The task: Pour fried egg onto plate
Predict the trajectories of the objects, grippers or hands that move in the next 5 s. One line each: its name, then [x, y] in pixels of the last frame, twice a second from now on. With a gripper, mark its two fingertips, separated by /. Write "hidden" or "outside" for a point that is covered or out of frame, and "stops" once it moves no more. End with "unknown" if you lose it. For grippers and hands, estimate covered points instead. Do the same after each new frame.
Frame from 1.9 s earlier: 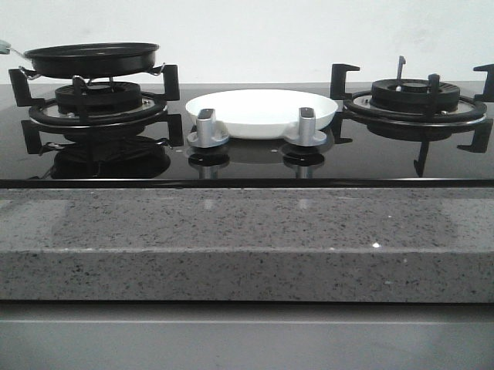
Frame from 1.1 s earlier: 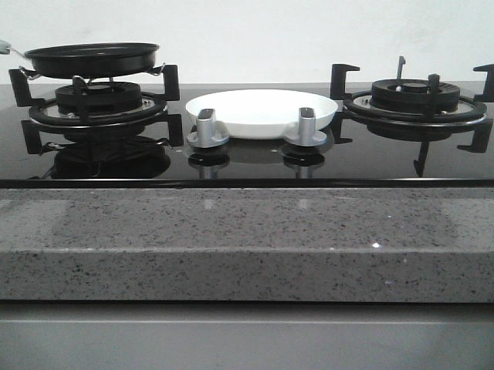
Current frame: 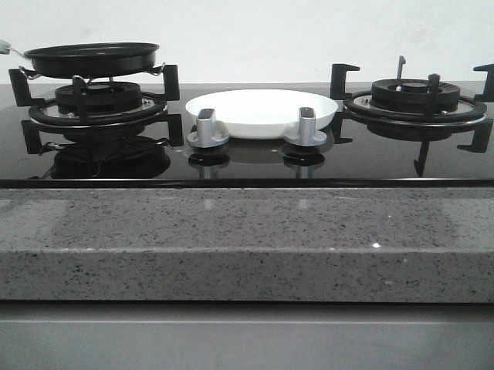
right gripper: outside outside outside outside outside outside outside outside [316, 103]/[337, 100] [316, 103]/[334, 101] [318, 106]/[327, 103]

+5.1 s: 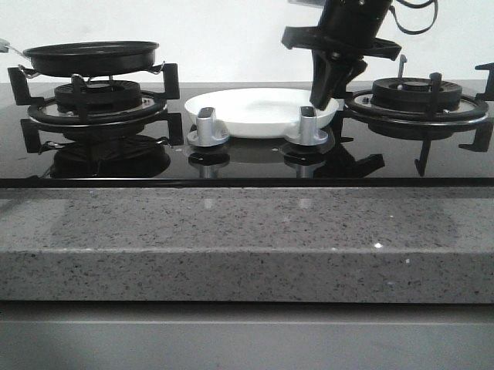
white plate: [262, 113] [265, 84] [262, 35] [260, 80] [258, 98] stops
black frying pan: [91, 59] [91, 59] [91, 59] [91, 59] [91, 59] [91, 59] [91, 59] [91, 59] [91, 59] [92, 57] [105, 24]
left gripper: outside outside outside outside outside outside outside outside [8, 13]/[0, 50] [8, 24]/[1, 45] outside
right gripper: [318, 106]/[326, 103] [323, 67]/[331, 64] [326, 21]/[334, 18] [336, 63]/[345, 59] [339, 80]/[349, 77] stops

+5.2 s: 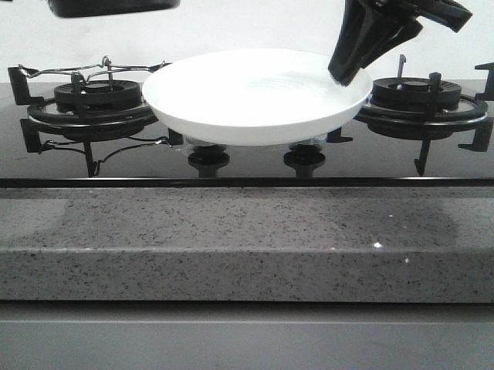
black frying pan: [113, 3] [148, 5] [183, 8] [205, 9] [206, 7] [202, 5] [178, 1] [82, 5] [90, 34] [90, 47] [88, 56]
fried egg: hidden hidden hidden [221, 30] [244, 69] [262, 99] stops
left gripper: outside outside outside outside outside outside outside outside [2, 15]/[0, 32] [4, 18]/[0, 43] [6, 22]/[0, 56]

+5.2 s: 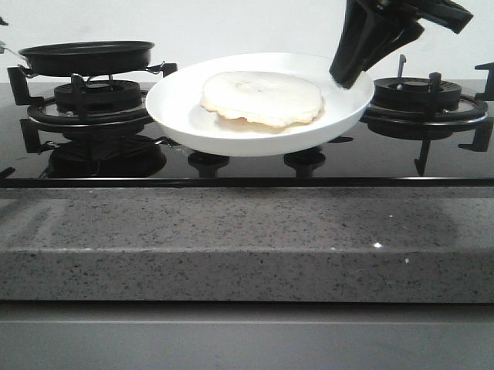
white plate: [260, 105] [260, 105] [260, 105] [260, 105] [260, 105] [260, 105] [260, 105] [262, 92] [257, 71] [251, 98] [251, 113]
fried egg: [262, 99] [262, 99] [262, 99] [262, 99] [262, 99] [262, 99] [262, 99] [263, 87] [258, 69] [252, 95] [252, 109]
left gripper: [7, 23]/[0, 60] [14, 35]/[7, 63] [18, 55]/[15, 66] outside outside outside outside outside outside outside outside
right gripper: [340, 82]/[350, 79] [340, 82]/[350, 79] [340, 82]/[350, 79] [340, 82]/[350, 79] [340, 82]/[350, 79] [340, 82]/[350, 79] [340, 82]/[350, 79] [342, 73]/[352, 70] [327, 63]/[336, 61] [315, 89]/[323, 86] [317, 80]/[337, 80]

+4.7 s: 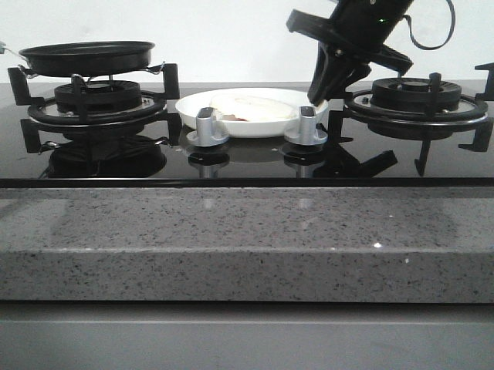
right gripper: [314, 102]/[322, 99] [325, 69]/[340, 70] [364, 34]/[370, 36] [411, 2]/[418, 4] outside outside outside outside outside outside outside

